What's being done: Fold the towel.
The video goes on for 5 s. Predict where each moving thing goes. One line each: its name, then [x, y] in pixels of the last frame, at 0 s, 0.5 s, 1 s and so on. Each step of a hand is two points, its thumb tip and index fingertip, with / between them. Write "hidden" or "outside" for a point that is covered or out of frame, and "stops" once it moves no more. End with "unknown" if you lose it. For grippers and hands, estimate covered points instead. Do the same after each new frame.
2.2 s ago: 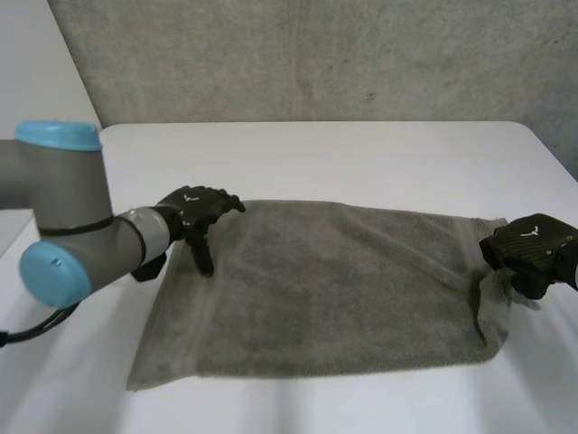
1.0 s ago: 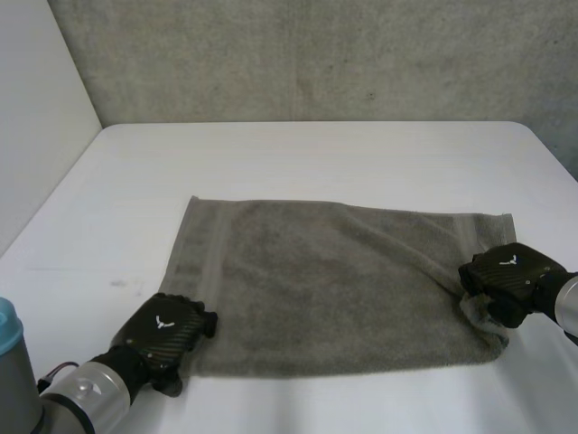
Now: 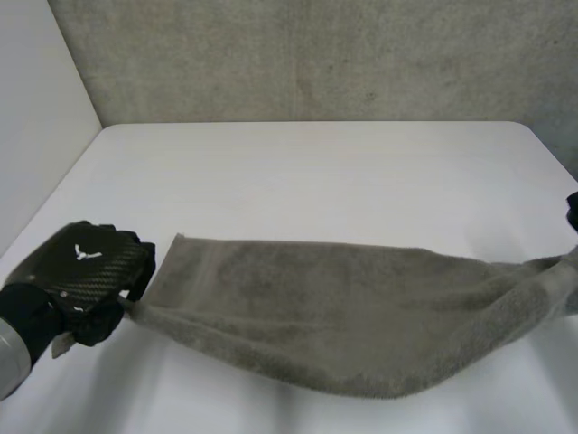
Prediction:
gray towel: [343, 309] [325, 183] [306, 57] [308, 187] [311, 225] [313, 224] [313, 225] [313, 226] [312, 225] [310, 225] [312, 235]
left robot hand: [117, 316]/[133, 298] outside outside [158, 241]/[166, 230] [164, 232]/[172, 218] [168, 217]/[175, 204] [171, 216]/[178, 202] [174, 217]/[181, 204] [175, 219]/[182, 206] [176, 222]/[183, 209] [165, 244]/[173, 230]
right robot hand: [576, 253]/[575, 228] outside outside [456, 263]/[441, 246] [467, 241]/[457, 223] [480, 225]/[459, 172] [483, 260]/[449, 198] [483, 307]/[439, 244] [472, 291]/[438, 247] [460, 274]/[438, 249] [478, 263]/[464, 249]

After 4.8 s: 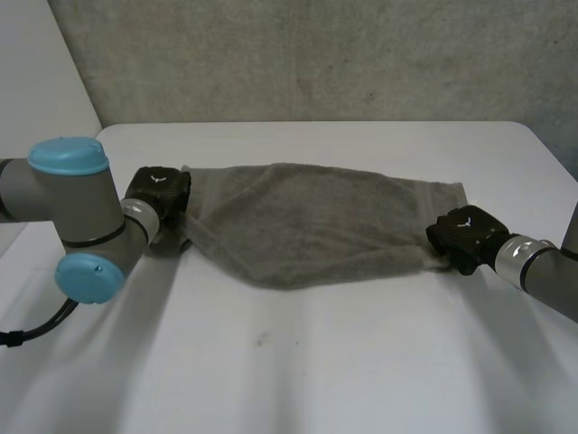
gray towel: [309, 224] [317, 250] [325, 276] [339, 286] [341, 269] [340, 264] [339, 261] [339, 264] [340, 271] [341, 278] [329, 278]
left robot hand: [177, 223]/[183, 210] [148, 274]/[158, 259] [119, 325]/[133, 309] [159, 294]/[173, 278] [187, 238]/[202, 218] [185, 234]/[217, 180] [185, 244]/[217, 170] [182, 268]/[213, 188] [182, 265]/[211, 185] [182, 263]/[210, 181] [191, 268]/[221, 185]
right robot hand: [453, 264]/[437, 250] [516, 261]/[504, 246] [576, 258]/[571, 241] [550, 282]/[535, 268] [516, 248]/[500, 234] [513, 216]/[495, 179] [523, 235]/[498, 179] [480, 298]/[452, 260] [385, 293]/[353, 255] [291, 289]/[254, 250] [394, 308]/[350, 250]

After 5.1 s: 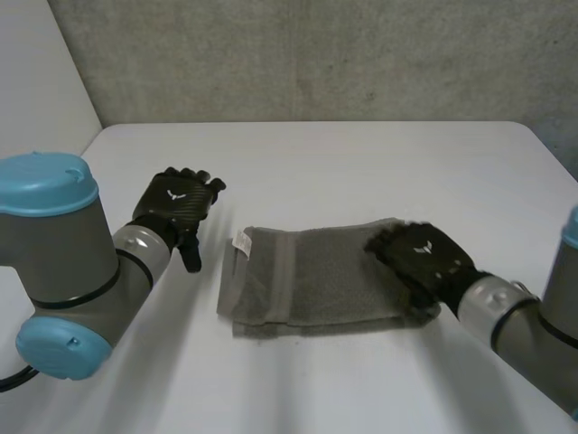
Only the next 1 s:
gray towel: [327, 278] [319, 288] [302, 287]
left robot hand: [193, 269]/[223, 186] [194, 269]/[225, 186] [195, 245]/[219, 155]
right robot hand: [415, 312]/[369, 250] [385, 280]/[348, 229] [298, 306]/[261, 257]

